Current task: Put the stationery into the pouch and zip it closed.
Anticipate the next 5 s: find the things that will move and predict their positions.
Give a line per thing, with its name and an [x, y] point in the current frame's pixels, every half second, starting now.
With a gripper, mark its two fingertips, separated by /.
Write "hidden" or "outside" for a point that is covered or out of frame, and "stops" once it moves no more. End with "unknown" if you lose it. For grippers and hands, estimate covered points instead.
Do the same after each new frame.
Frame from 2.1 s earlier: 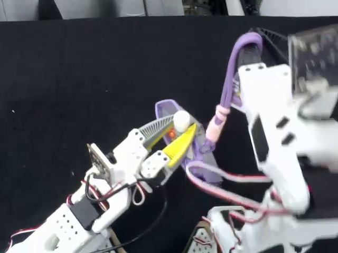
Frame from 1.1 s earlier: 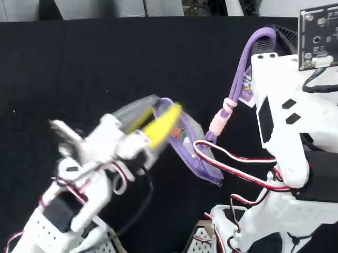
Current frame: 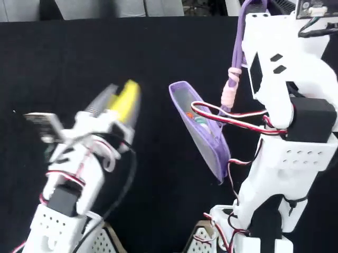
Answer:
purple mesh zipper pouch: [202, 131] [201, 129] [201, 127] [201, 125] [174, 116] [177, 106] [177, 105] [177, 105] [174, 98] [213, 75] [235, 104]
green and white glue stick: [203, 125] [203, 123] [202, 121] [202, 119] [159, 111] [162, 97] [161, 95] [160, 95] [160, 83] [224, 66] [256, 123]
orange-capped marker: [195, 122] [195, 121] [196, 119] [196, 117] [154, 110] [157, 98] [157, 96] [157, 96] [156, 79] [226, 61] [256, 115]
cream pen: hidden hidden hidden hidden hidden [178, 99] [174, 99] [173, 100] hidden [218, 74] [243, 111]
white and blue eraser: hidden hidden hidden hidden hidden [198, 126] hidden hidden hidden [196, 113] [207, 120]
left gripper: [115, 85]/[132, 81] [147, 111]/[163, 113] [179, 137]/[195, 146] [210, 162]/[226, 179] [183, 128]/[201, 137] [167, 112]/[184, 121] [182, 110]/[201, 120] [205, 102]/[224, 112] [193, 86]/[206, 90] [156, 100]/[172, 105] [160, 89]/[182, 98]
right gripper: [257, 0]/[264, 0] [252, 0]/[258, 0] [246, 0]/[252, 0] [240, 0]/[247, 0] [234, 0]/[240, 0] [264, 0]/[271, 0] [267, 0]/[273, 0] [265, 0]/[271, 0] [265, 0]/[271, 0] [275, 0]/[281, 0] [270, 0]/[276, 0]

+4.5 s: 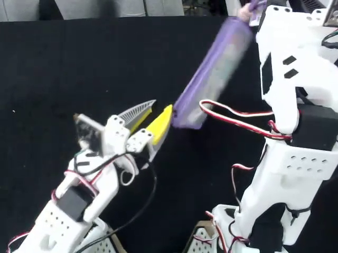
purple mesh zipper pouch: [213, 75] [235, 104] [235, 97] [230, 97] [226, 97] [224, 97] [222, 101] [223, 103] [224, 110] [222, 111] [218, 109]
green and white glue stick: [224, 66] [256, 123] [255, 111] [251, 109] [248, 106] [246, 103] [242, 105] [242, 112] [238, 130] [238, 128] [239, 121]
orange-capped marker: [226, 61] [256, 115] [254, 105] [249, 103] [246, 100] [243, 98] [239, 100] [239, 104] [240, 118] [240, 118] [239, 113]
cream pen: [218, 74] [243, 111] [241, 103] [236, 105] [233, 104] [230, 102] [228, 104] [227, 107] [226, 115] stops
white and blue eraser: [196, 113] [207, 120] [207, 117] [206, 116] [204, 115] [201, 116] [196, 120] [191, 121] [190, 119] [189, 119] [187, 119]
left gripper: [156, 100]/[172, 105] [160, 89]/[182, 98] [183, 87]/[198, 96] [187, 88]/[203, 98] [185, 90]/[199, 101] [182, 94]/[193, 106] [182, 101]/[192, 116] [181, 95]/[190, 109] [166, 72]/[173, 80] [166, 74]/[174, 80] [169, 81]/[179, 89]
right gripper: [275, 0]/[281, 0] [270, 0]/[276, 0] [265, 0]/[272, 0] [255, 0]/[261, 0] stops

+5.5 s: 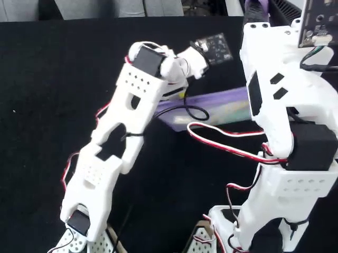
purple mesh zipper pouch: [215, 108] [223, 107] [224, 114] [224, 114] [227, 120] [224, 117] [202, 103] [163, 100] [138, 112] [130, 129] [124, 129]
green and white glue stick: [240, 114] [239, 123] [237, 132] [237, 131] [236, 138] [236, 127] [214, 113] [175, 112] [152, 123] [145, 135] [145, 142]
orange-capped marker: [238, 109] [239, 114] [239, 122] [239, 121] [241, 127] hidden [208, 96] [178, 100] [154, 111] [147, 125] [146, 135]
cream pen: [224, 111] [229, 112] [228, 117] [226, 117] [227, 122] hidden [187, 100] [161, 102] [140, 112] [133, 128] [132, 131]
white and blue eraser: [185, 120] [188, 118] [187, 118] [187, 119] [193, 125] hidden hidden hidden hidden hidden [94, 149]
left gripper: [172, 89]/[183, 97] [165, 97]/[176, 108] [165, 95]/[174, 106] [174, 94]/[185, 105] [185, 99]/[192, 108] [183, 110]/[187, 115] [160, 106]/[164, 111] [124, 103]/[128, 108] [100, 113]/[105, 118] [88, 129]/[94, 133] [65, 124]/[75, 133]
right gripper: [255, 0]/[261, 0] [255, 0]/[261, 0] [254, 0]/[260, 0] [254, 0]/[261, 0] [255, 0]/[261, 0] [254, 0]/[260, 0] [253, 0]/[259, 0] [253, 0]/[259, 0] [242, 1]/[248, 0] [223, 4]/[230, 0] [220, 4]/[226, 1]

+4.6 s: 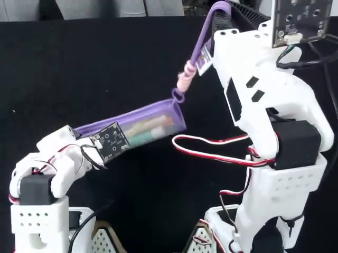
purple mesh zipper pouch: [128, 132] [124, 129] [127, 127] [127, 129] [128, 126] [127, 108] [106, 81] [91, 79] [88, 96] [89, 91] [117, 108]
green and white glue stick: [144, 138] [145, 143] [145, 139] [146, 142] [146, 139] [146, 118] [119, 81] [100, 84] [102, 90] [110, 85] [140, 119]
orange-capped marker: [146, 128] [146, 137] [146, 133] [146, 136] [146, 133] [146, 114] [120, 72] [97, 79] [95, 86] [103, 79] [134, 117]
cream pen: [132, 131] [132, 131] [130, 131] [131, 132] [131, 129] [132, 108] [107, 83] [89, 92] [88, 101] [93, 89] [126, 111]
white and blue eraser: hidden [94, 149] [96, 149] [98, 148] [98, 147] [98, 131] [79, 115] hidden [78, 137] [83, 139] [86, 129]
left gripper: [86, 132]/[91, 135] [59, 122]/[71, 132] [74, 84]/[87, 105] [83, 108]/[100, 123] [85, 115]/[99, 129] [88, 105]/[97, 109] [79, 96]/[85, 103] [60, 108]/[67, 112] [57, 123]/[65, 124] [35, 116]/[44, 115] [0, 123]/[3, 121]
right gripper: [220, 4]/[226, 1] [220, 4]/[226, 1] [219, 4]/[226, 1] [219, 4]/[225, 1] [219, 4]/[225, 1] [219, 4]/[225, 1] [242, 0]/[249, 0] [246, 0]/[252, 0] [236, 0]/[243, 0] [231, 0]/[237, 0] [244, 4]/[250, 3]

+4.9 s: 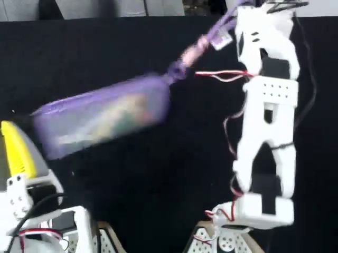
purple mesh zipper pouch: [101, 116] [148, 92] [144, 92] [132, 93] [129, 94] [130, 97] [131, 100] [137, 106] [176, 129] [181, 150] [124, 169]
green and white glue stick: [126, 124] [168, 111] [165, 111] [155, 110] [149, 113] [145, 120] [142, 126] [144, 128] [166, 126] [170, 149] [136, 171]
orange-capped marker: [121, 118] [159, 116] [156, 116] [150, 113] [146, 115] [142, 121] [138, 127] [145, 134] [182, 153] [177, 171] [128, 185]
cream pen: [109, 117] [159, 99] [155, 100] [142, 102] [135, 104] [131, 106] [127, 108] [135, 104] [163, 111] [166, 144] [132, 164]
white and blue eraser: [71, 141] [116, 106] [114, 108] [109, 111] hidden hidden hidden hidden hidden hidden hidden
left gripper: [0, 123]/[4, 121] [35, 116]/[38, 116] [93, 110]/[98, 111] [109, 115]/[114, 116] [107, 114]/[111, 115] [92, 110]/[97, 111] [78, 105]/[83, 106] [48, 113]/[52, 113] [26, 115]/[31, 114] [25, 115]/[29, 114] [11, 117]/[15, 115]
right gripper: [245, 0]/[251, 0] [238, 8]/[244, 6] [218, 1]/[224, 0] [185, 0]/[191, 0] [160, 0]/[166, 0] [140, 0]/[146, 0] [120, 0]/[126, 0] [139, 1]/[145, 0] [153, 7]/[158, 0] [105, 25]/[111, 17] [48, 32]/[54, 24]

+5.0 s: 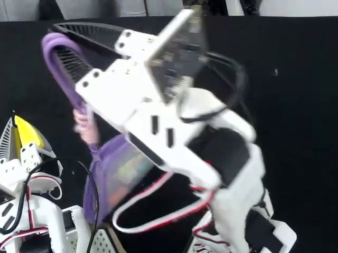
purple mesh zipper pouch: [124, 169] [117, 125] [130, 114] [143, 103] [143, 107] [136, 121] [128, 135] [118, 138] [129, 139] [145, 139] [136, 135]
green and white glue stick: [136, 171] [129, 149] [139, 140] [149, 132] hidden hidden hidden hidden hidden [154, 166] [149, 154]
orange-capped marker: [128, 185] [120, 157] [132, 146] [143, 136] hidden hidden hidden hidden hidden [164, 177] hidden
cream pen: [132, 164] [137, 121] [146, 112] [155, 104] hidden hidden hidden hidden hidden [152, 148] [136, 138]
left gripper: [11, 117]/[15, 115] [11, 117]/[15, 115] [67, 128]/[72, 129] [124, 139]/[129, 142] [128, 132]/[133, 135] [97, 113]/[102, 114] [67, 93]/[71, 93] [63, 118]/[69, 118] [69, 125]/[81, 125] [77, 127]/[96, 127] [84, 130]/[108, 134]
right gripper: [48, 32]/[54, 24] [97, 0]/[104, 0] [110, 0]/[117, 0] [124, 0]/[131, 0] [125, 1]/[132, 0] [118, 4]/[124, 0] [111, 6]/[117, 0] [83, 21]/[90, 15] [82, 23]/[89, 16] [87, 23]/[94, 15] [89, 22]/[95, 15]

